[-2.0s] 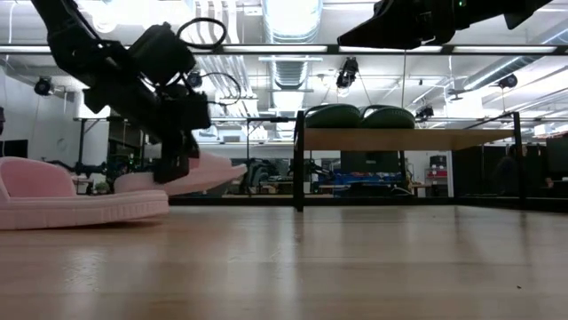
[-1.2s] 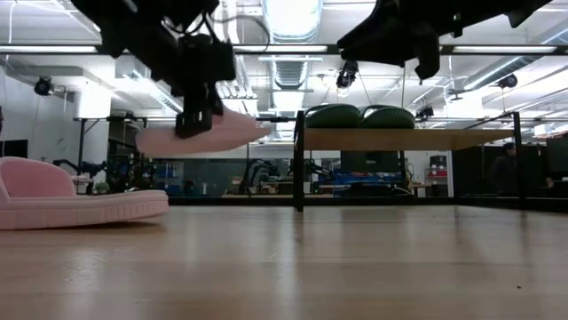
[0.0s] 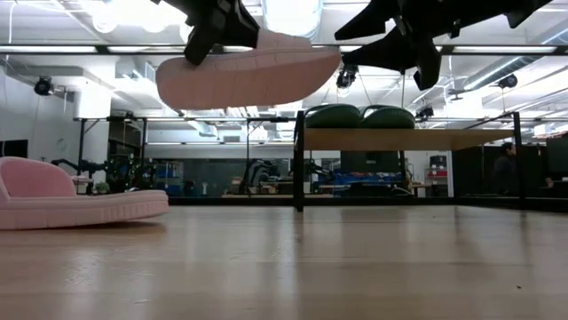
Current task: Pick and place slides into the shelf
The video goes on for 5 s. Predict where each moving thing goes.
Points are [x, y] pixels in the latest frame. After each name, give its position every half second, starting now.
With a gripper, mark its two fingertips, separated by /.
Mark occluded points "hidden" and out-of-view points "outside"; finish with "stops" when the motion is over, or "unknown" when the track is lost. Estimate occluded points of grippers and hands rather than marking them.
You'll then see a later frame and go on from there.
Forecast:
pink slide sandal: [249, 73] [263, 60] [263, 64] [264, 60] [306, 27] [339, 0] hidden hidden hidden hidden [277, 4]
robot's left gripper: [259, 38]/[259, 38] [270, 25]/[270, 25] [270, 29]/[270, 29] [269, 25]/[269, 30] outside outside outside outside outside outside outside
robot's right gripper: [343, 58]/[337, 38] [343, 56]/[336, 36] [342, 48]/[337, 37] [340, 44]/[339, 41] [352, 37]/[351, 35] outside outside outside outside outside outside

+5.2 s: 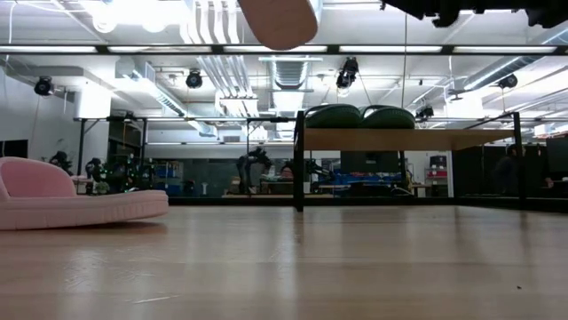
pink slide sandal: [277, 4] [280, 16] [282, 28] [285, 34] [288, 28] [302, 24] [303, 28] [317, 28] [342, 12] [389, 5] [421, 45]
robot's left gripper: outside outside [256, 17]/[256, 22] [257, 11]/[257, 16] [262, 5]/[261, 10] [275, 1]/[275, 7] outside/[276, 4] outside/[274, 5] outside outside/[205, 5] [212, 11]/[210, 19]
robot's right gripper: outside [361, 2]/[364, 5] [322, 7]/[321, 4] [311, 14]/[309, 10] [311, 23]/[310, 20] [313, 29]/[311, 25] [318, 35]/[317, 34] [321, 34]/[321, 34] [336, 16]/[336, 15] outside [414, 33]/[414, 33]

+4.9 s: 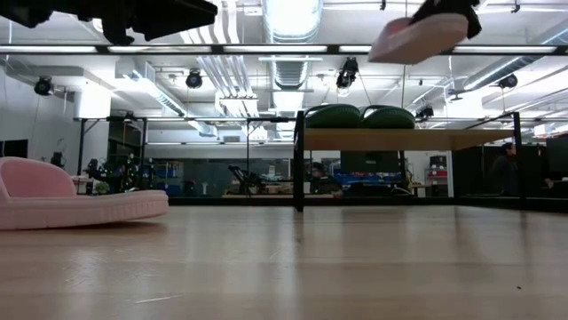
pink slide sandal: [418, 38] [430, 73] [430, 92] [428, 110] [430, 117] stops
robot's right gripper: [410, 26]/[410, 26] [423, 56]/[423, 56] [422, 78]/[422, 78] [415, 102]/[415, 102] [419, 112]/[418, 110] [420, 115]/[417, 107] [415, 115]/[411, 107] [412, 124]/[410, 119] [407, 115]/[406, 113] [408, 116]/[406, 113] [409, 122]/[407, 118]

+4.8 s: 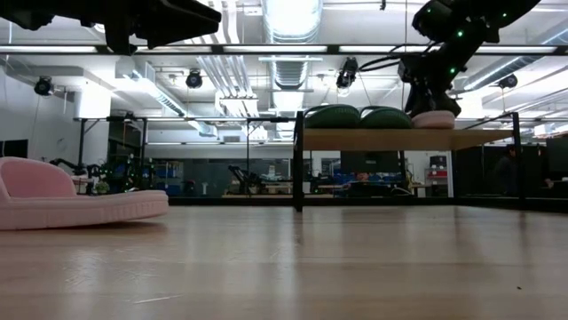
robot's left gripper: [214, 16]/[212, 24] [214, 16]/[212, 24] [214, 16]/[212, 24] [215, 15]/[212, 24] [215, 15]/[212, 24] [215, 15]/[212, 24] [215, 15]/[212, 24] [214, 17]/[212, 25] [209, 47]/[206, 51] [182, 74]/[183, 54] [59, 118]/[78, 103]
robot's right gripper: [409, 119]/[406, 113] [408, 116]/[408, 116] [408, 116]/[408, 115] [406, 112]/[406, 112] [406, 113]/[406, 112] [401, 108]/[399, 102] [393, 54]/[394, 53] [380, 7]/[379, 10] outside outside/[361, 1] [363, 1]/[361, 2]

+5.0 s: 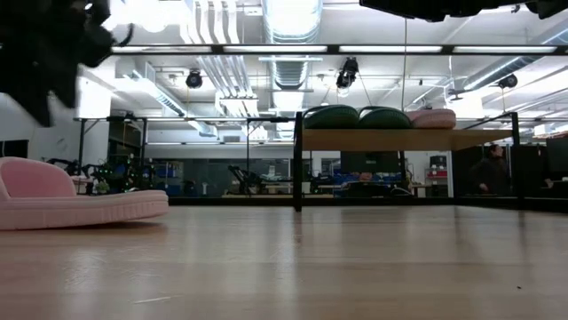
pink slide sandal: [55, 199] [55, 199] [55, 199] [55, 200] [53, 200] [69, 201] [86, 200] [94, 167] [109, 113] [126, 55] [137, 22]
robot's left gripper: [59, 118]/[78, 103] outside outside outside outside outside/[2, 162] [12, 179]/[21, 166] [61, 121]/[61, 121] [78, 45]/[78, 45] outside outside
robot's right gripper: [363, 1]/[361, 2] [363, 5]/[361, 5] [364, 8]/[362, 8] [364, 8]/[362, 8] [364, 8]/[362, 8] [364, 8]/[362, 8] [364, 8]/[361, 8] outside [331, 27]/outside [276, 34]/outside [271, 57]/[258, 20]

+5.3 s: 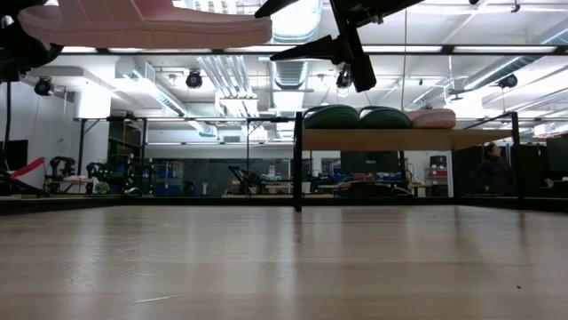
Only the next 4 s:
pink slide sandal: [140, 19] [140, 19] [144, 12] [205, 6] [304, 13] [340, 17] [367, 28] [403, 50] [429, 74]
robot's right gripper: [274, 56]/[262, 20] [266, 38]/[258, 15] [261, 21]/[261, 18] [282, 10]/[281, 8] [337, 9]/[338, 8] [374, 1]/outside outside [433, 24]/[434, 24] [453, 51]/[453, 51]

